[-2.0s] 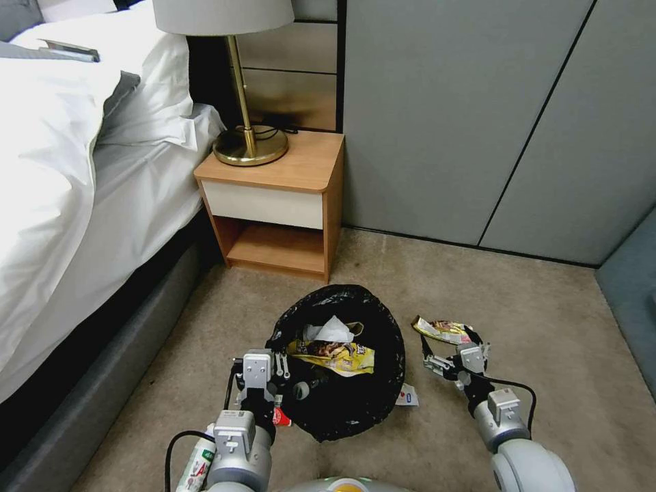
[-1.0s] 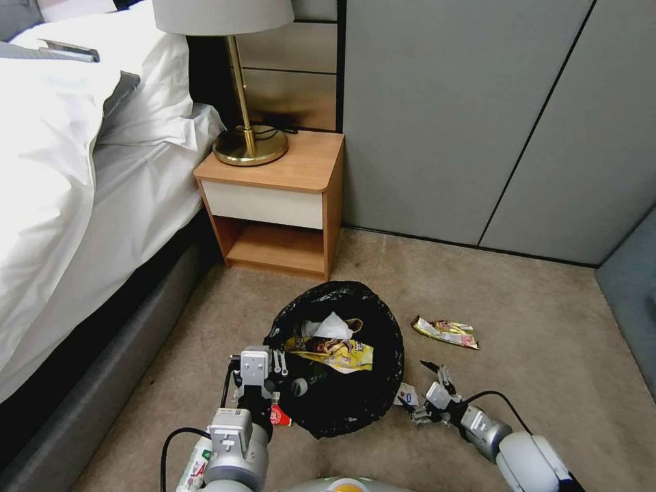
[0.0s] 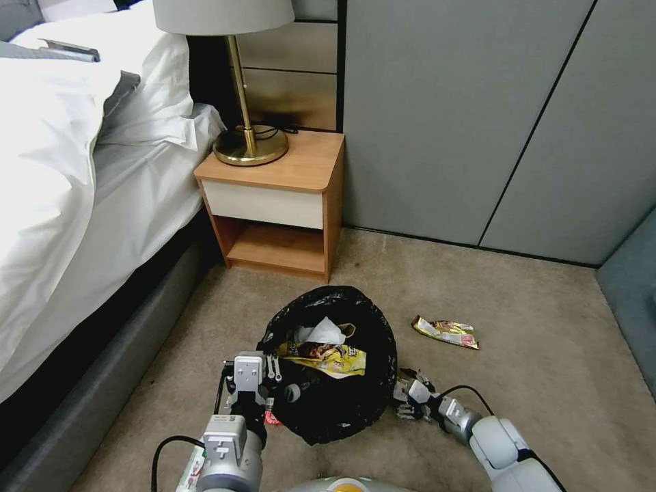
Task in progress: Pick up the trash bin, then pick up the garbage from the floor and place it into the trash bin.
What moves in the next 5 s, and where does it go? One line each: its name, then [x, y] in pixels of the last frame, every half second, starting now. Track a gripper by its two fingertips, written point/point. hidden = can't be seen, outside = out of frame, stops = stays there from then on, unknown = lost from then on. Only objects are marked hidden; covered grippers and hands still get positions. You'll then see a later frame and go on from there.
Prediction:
trash bin with black liner: [327, 364] [329, 364] [333, 363] [332, 359] [334, 361] [339, 364] [342, 366] [342, 368] [337, 365] stops
small clear plastic wrapper: [404, 395] [401, 392] [404, 390] [426, 378] [440, 287] [376, 298] [329, 342] [328, 361] [333, 373] [346, 381] [343, 384]
robot's left gripper: [269, 333]/[269, 333] [271, 333]/[272, 333] [275, 332]/[275, 332] [274, 328]/[275, 328] [277, 329]/[278, 329] [282, 332]/[283, 332] [286, 332]/[286, 332] [286, 329]/[286, 329] [281, 326]/[282, 326] stops
robot's right gripper: [401, 371]/[386, 397] [395, 388]/[390, 396] [401, 388]/[401, 388] [431, 378]/[431, 378] [469, 271]/[469, 271] [350, 308]/[350, 308] [325, 356]/[325, 356] [331, 356]/[321, 369] [345, 349]/[317, 386] [366, 313]/[325, 355] [488, 260]/[424, 276]

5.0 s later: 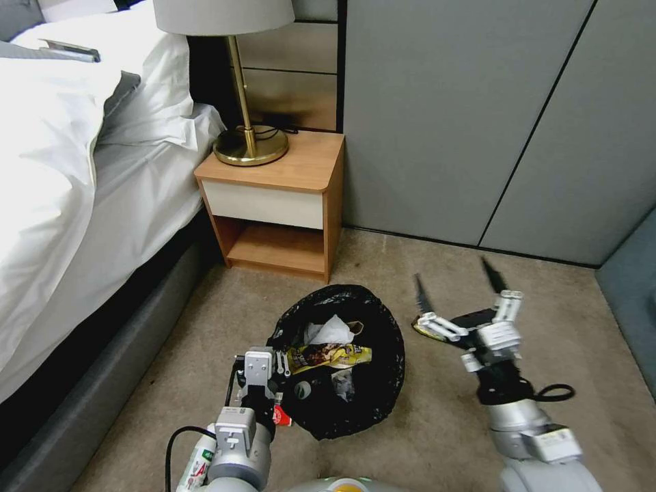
trash bin with black liner: [336, 361] [334, 360] [333, 360] [331, 360] [332, 360] [332, 360] [333, 358] [333, 356] [332, 355] [329, 354] [321, 349]
small clear plastic wrapper: [343, 384] [342, 384] [340, 383] [339, 382] [340, 382] [341, 381] [342, 380] [342, 379] [341, 378] [340, 376] [332, 371]
yellow snack wrapper: [446, 332] [446, 332] [446, 332] [445, 332] [435, 328] [403, 318] [380, 312] [380, 313] [382, 321] [385, 340] [385, 340]
red and white wrapper: [265, 412] [265, 412] [265, 412] [265, 412] [259, 412] [238, 416] [218, 421] [218, 423] [214, 437] [203, 467] [203, 467]
robot's left gripper: [279, 330]/[279, 330] [274, 329]/[275, 329] [274, 329]/[275, 329] [274, 330]/[275, 330] [275, 330]/[275, 330] [274, 329]/[275, 329] [275, 328]/[275, 328] [275, 327]/[275, 327] [273, 327]/[274, 327] [273, 327]/[273, 327] [263, 322]/[264, 322]
robot's right gripper: [488, 260]/[424, 276] [526, 292]/[463, 296] [530, 306]/[469, 310] [527, 305]/[467, 309] [531, 300]/[470, 304] [525, 294]/[464, 299] [518, 296]/[459, 302] [514, 296]/[455, 304] [511, 296]/[453, 305] [503, 294]/[446, 307] [474, 284]/[428, 307]

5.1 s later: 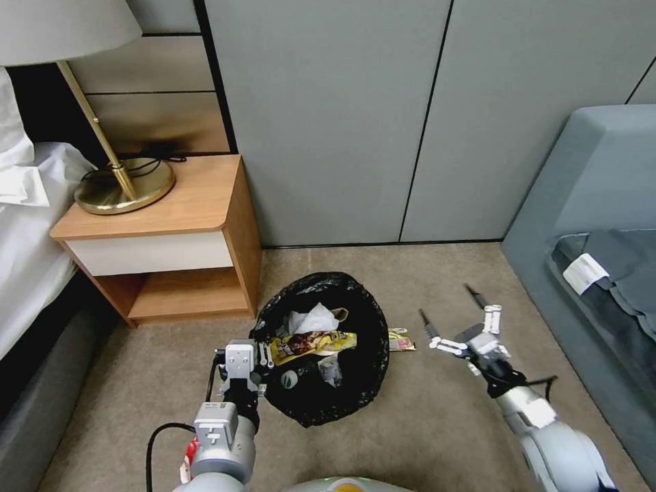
trash bin with black liner: [320, 348] [315, 351] [311, 354] [307, 356] [307, 360] [306, 362] [307, 360] [309, 357] [314, 356] [320, 356] [322, 355]
small clear plastic wrapper: [330, 370] [326, 373] [322, 375] [318, 378] [317, 381] [316, 383] [317, 381] [319, 379] [323, 378] [328, 377] [330, 377]
yellow snack wrapper: [385, 340] [385, 340] [385, 340] [385, 339] [383, 334] [381, 329] [385, 325] [403, 317] [390, 291] [369, 260] [318, 319]
robot's left gripper: [260, 321]/[261, 321] [254, 323]/[254, 323] [250, 328]/[250, 328] [250, 332]/[251, 332] [249, 335]/[250, 335] [248, 335]/[249, 335] [249, 333]/[249, 333] [251, 331]/[251, 331] [255, 328]/[256, 327] [262, 327]/[262, 327] [264, 326]/[264, 326]
robot's right gripper: [454, 289]/[414, 316] [417, 320]/[402, 358] [401, 323]/[388, 358] [395, 326]/[381, 358] [401, 322]/[386, 350] [392, 326]/[386, 338] [389, 337]/[389, 337] [401, 338]/[401, 338] [427, 282]/[426, 283] [365, 288]/[364, 288] [316, 342]/[316, 343]

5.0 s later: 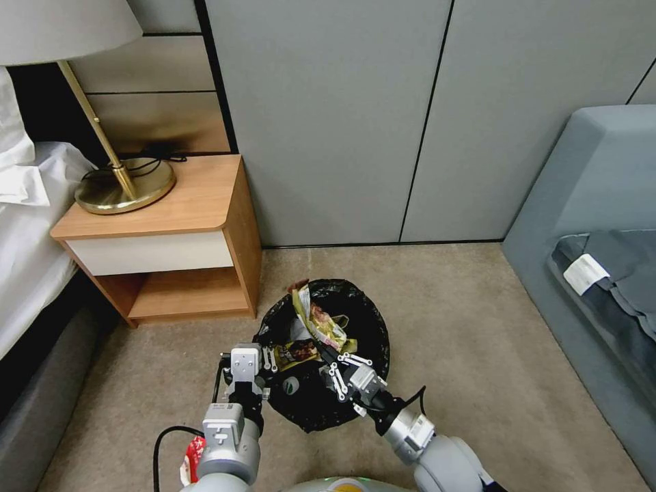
trash bin with black liner: [322, 355] [319, 367] [319, 371] [321, 369] [321, 363] [319, 358] [318, 358] [316, 359] [315, 357] [313, 358] [310, 359]
small clear plastic wrapper: [330, 377] [322, 384] [322, 390] [324, 387] [328, 378] [331, 371] [330, 370] [329, 369] stops
yellow snack wrapper: [318, 319] [322, 339] [322, 351] [322, 350] [323, 344] [324, 340] [323, 341] stops
red and white wrapper: [203, 467] [203, 467] [203, 467] [203, 467] [203, 467] [204, 467] [207, 467] [210, 466] [244, 452] [285, 430] [327, 421]
robot's right gripper: [316, 342]/[316, 343] [325, 351]/[322, 354] [334, 347]/[312, 369] [336, 340]/[303, 381] [340, 324]/[303, 374] [379, 271]/[325, 313] [492, 259]/[429, 269] [496, 280]/[436, 286] [477, 288]/[419, 298] [470, 290]/[413, 302] [470, 288]/[412, 300]

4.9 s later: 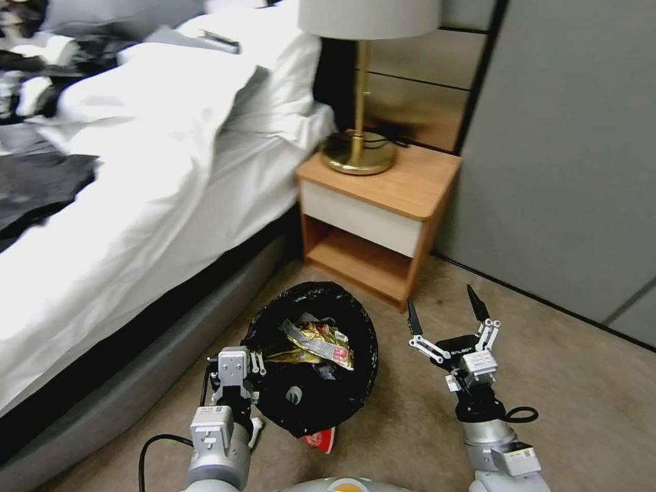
red and white wrapper: [319, 421] [360, 419] [403, 428] [440, 456] [467, 480] [467, 477] [462, 450] [452, 400] [451, 393] stops
robot's right gripper: [470, 288]/[412, 301] [467, 288]/[411, 301] [463, 307]/[411, 315] [455, 318]/[406, 324] [457, 323]/[408, 330] [462, 313]/[411, 321] [464, 312]/[412, 319] [465, 308]/[413, 316] [469, 297]/[417, 304] [468, 305]/[422, 302] [469, 363]/[427, 352]

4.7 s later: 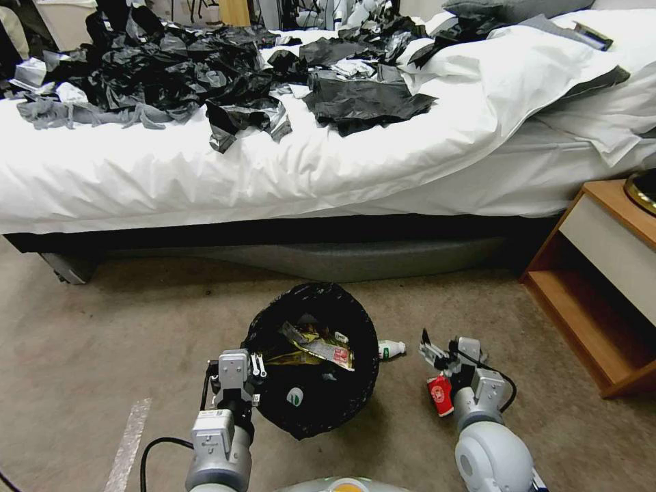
trash bin with black liner: [312, 360] [314, 362] [315, 365] [314, 367] [313, 367] [314, 367] [316, 370] [319, 372] [323, 374] [323, 372] [321, 369]
small clear plastic wrapper: [328, 372] [329, 375] [330, 377] [329, 379] [328, 379] [329, 379] [332, 382] [335, 386] [337, 388] hidden hidden
yellow snack wrapper: [321, 345] [322, 348] [322, 350] [321, 352] [321, 352] [322, 352] [324, 355] [328, 358] [331, 360] [331, 358] [329, 354]
red and white wrapper: [451, 388] [451, 388] [453, 388] [455, 387] [454, 382] [451, 370] [453, 334] [409, 302] [330, 311] [320, 353] [327, 358]
robot's left gripper: [252, 333]/[252, 333] [253, 335]/[254, 335] [255, 337]/[255, 337] [255, 339]/[255, 339] [254, 339]/[255, 339] [255, 339]/[255, 339] [256, 340]/[257, 340] [262, 343]/[262, 343] [265, 344]/[266, 344] [266, 342]/[266, 342] [263, 339]/[263, 339]
robot's right gripper: [468, 338]/[425, 330] [473, 378]/[431, 367] [465, 380]/[425, 369] [465, 384]/[428, 374] [462, 367]/[436, 362] [451, 364]/[445, 363] [455, 355]/[455, 355] [412, 260]/[412, 261] [311, 327]/[311, 327] [317, 354]/[317, 354] [327, 355]/[323, 359]

